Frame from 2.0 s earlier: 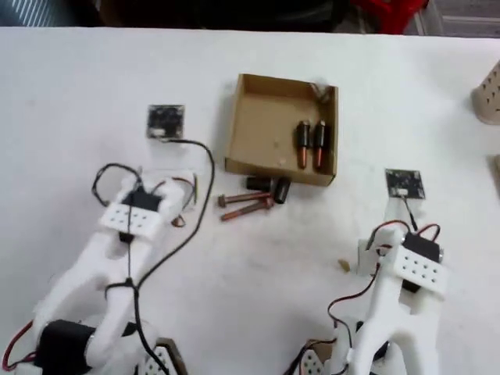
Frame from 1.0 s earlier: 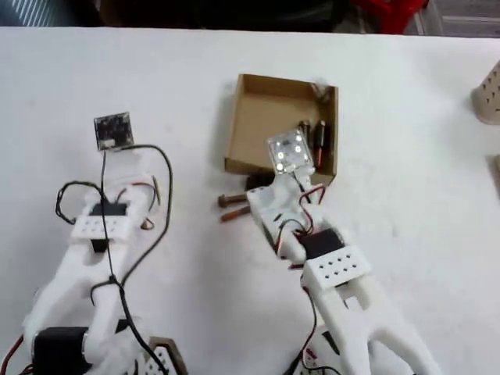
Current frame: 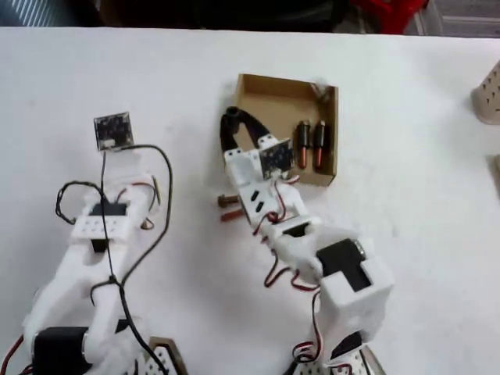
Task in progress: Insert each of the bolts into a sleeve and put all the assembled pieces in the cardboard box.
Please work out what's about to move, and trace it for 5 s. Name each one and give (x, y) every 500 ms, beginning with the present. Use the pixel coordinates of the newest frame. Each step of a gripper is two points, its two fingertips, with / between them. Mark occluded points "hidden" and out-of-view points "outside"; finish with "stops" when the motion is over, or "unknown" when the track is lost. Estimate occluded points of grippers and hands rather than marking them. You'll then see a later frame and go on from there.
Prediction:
copper bolt: hidden hidden hidden hidden hidden (150, 155) (188, 160) (218, 177) (209, 168) (204, 158) (216, 155)
black sleeve: (233, 116) (223, 163) (223, 187) (223, 206) (223, 206) (223, 206) (223, 206) hidden hidden (223, 206) hidden
left gripper: (134, 198)/(143, 197) (133, 198)/(142, 196) (133, 198)/(142, 196) (133, 198)/(142, 196) (137, 175)/(147, 174) (144, 150)/(157, 149) (181, 157)/(196, 159) (212, 175)/(227, 179) (202, 166)/(217, 170) (197, 155)/(212, 158) (210, 152)/(225, 154)
right gripper: (226, 118)/(240, 113) (216, 166)/(230, 160) (217, 190)/(230, 184) (217, 209)/(230, 202) stops

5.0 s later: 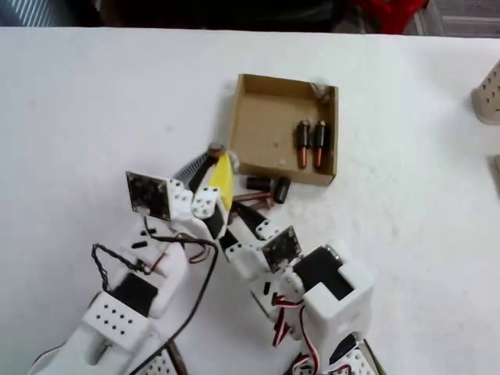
copper bolt: (216, 155) (216, 161) (219, 162) (221, 163) (225, 162) (229, 172) (230, 189) (232, 190) (237, 192) stops
left gripper: (210, 152)/(225, 154) (210, 159)/(225, 161) (213, 159)/(227, 162) (215, 160)/(229, 163) (218, 159)/(232, 162) (223, 168)/(237, 171) (223, 185)/(237, 189) (221, 189)/(236, 194) (218, 191)/(242, 198) (206, 188)/(236, 196) (187, 174)/(203, 178)
right gripper: (217, 209)/(230, 202) (217, 205)/(230, 198) (219, 204)/(232, 198) (221, 203)/(234, 197) (225, 201)/(238, 195) (231, 198)/(244, 192) (230, 199)/(243, 193) (229, 199)/(243, 193) (232, 198)/(246, 191) stops

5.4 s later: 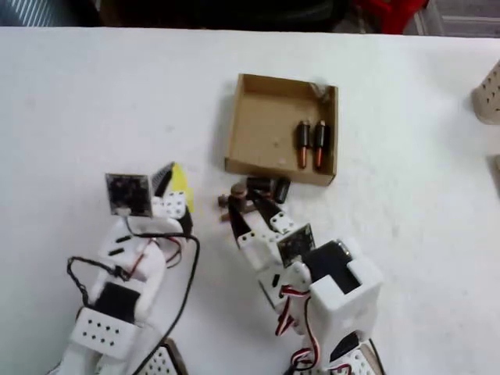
copper bolt: (239, 195) (252, 187) (276, 173) (288, 153) (285, 132) (287, 133) (290, 141) (288, 144) (285, 144) (283, 145) (283, 149)
black sleeve: (239, 195) (252, 188) (276, 172) (288, 150) (285, 128) hidden hidden (285, 138) (283, 136) (282, 137) (283, 141)
assembled bolt and sleeve: (303, 143) (303, 143) (303, 143) (303, 143) hidden hidden hidden hidden (299, 144) hidden (296, 154)
left gripper: (172, 163)/(177, 164) (137, 197)/(143, 197) (133, 228)/(139, 228) (135, 233)/(140, 233) (138, 237)/(143, 237) stops
right gripper: (232, 198)/(248, 191) (244, 191)/(261, 184) (267, 173)/(286, 169) (280, 150)/(296, 148) (278, 128)/(293, 125) (279, 130)/(294, 127) (282, 138)/(297, 136) (281, 142)/(301, 140) (291, 142)/(305, 141) (296, 159)/(307, 160) (293, 176)/(303, 178)

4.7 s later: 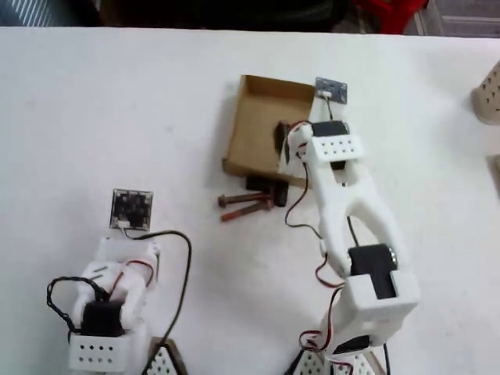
copper bolt: (248, 210) (248, 216) (248, 216) (248, 216) (249, 216) (249, 218) (250, 221) (250, 226) stops
black sleeve: (280, 193) (280, 202) hidden hidden hidden (283, 206) (297, 215) (350, 243) hidden hidden hidden
left gripper: (138, 238)/(144, 238) (138, 238)/(144, 238) (138, 238)/(144, 238) (138, 238)/(144, 238) (138, 238)/(144, 238) (138, 238)/(144, 238) (139, 238)/(144, 239) (140, 238)/(146, 240) (162, 232)/(167, 235) (188, 225)/(193, 229) (221, 219)/(226, 227)
right gripper: (298, 168)/(307, 170) (291, 181)/(301, 184) (270, 203)/(291, 202) (273, 206)/(295, 204) (273, 208)/(294, 205) (275, 209)/(291, 207) (290, 216)/(304, 215) (345, 239)/(358, 242) (359, 248)/(373, 252) (364, 255)/(378, 258) (367, 259)/(380, 262)

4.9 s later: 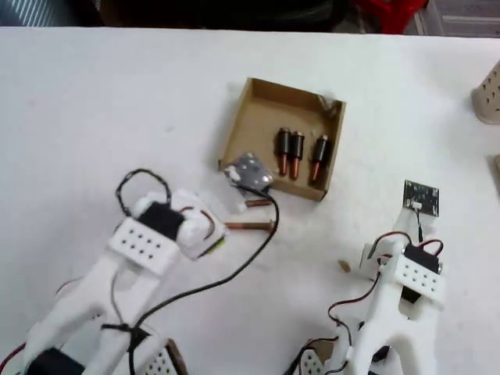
copper bolt: (250, 227) hidden hidden hidden hidden hidden hidden (223, 196) hidden hidden hidden
left gripper: (212, 218)/(218, 224) (247, 222)/(250, 234) (255, 219)/(257, 237) (256, 218)/(258, 237) (256, 217)/(258, 235) (258, 221)/(260, 232) (257, 215)/(262, 224) (233, 190)/(240, 197) (165, 194)/(174, 197) (136, 207)/(146, 208) (135, 205)/(145, 206)
right gripper: (367, 259)/(380, 262) (367, 259)/(380, 261) (366, 259)/(380, 262) (366, 259)/(380, 262) (366, 259)/(380, 262) (366, 259)/(380, 262) (366, 259)/(380, 262) (366, 259)/(380, 262) (360, 254)/(374, 255) (317, 218)/(331, 216) (251, 172)/(265, 167)

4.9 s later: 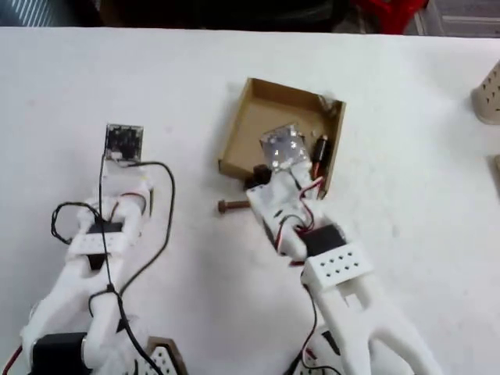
copper bolt: hidden hidden hidden hidden hidden hidden (179, 146) (199, 153) (220, 160) (233, 164) (230, 163)
black sleeve: (262, 173) (244, 159) (231, 152) (234, 167) (246, 188) (252, 192) (251, 192) (251, 193) (250, 193) stops
left gripper: (135, 205)/(145, 205) (136, 206)/(145, 206) (136, 206)/(145, 207) (136, 206)/(145, 207) (136, 203)/(145, 204) (147, 178)/(157, 180) (173, 138)/(187, 141) (193, 147)/(208, 151) (212, 157)/(229, 161) (225, 162)/(242, 166) (223, 160)/(238, 164)
right gripper: (255, 175)/(269, 170) (236, 161)/(250, 155) (223, 155)/(237, 148) (227, 170)/(241, 163) (239, 191)/(254, 185) (245, 196)/(259, 190) (244, 196)/(259, 190) (244, 197)/(259, 190) (243, 197)/(258, 191) stops

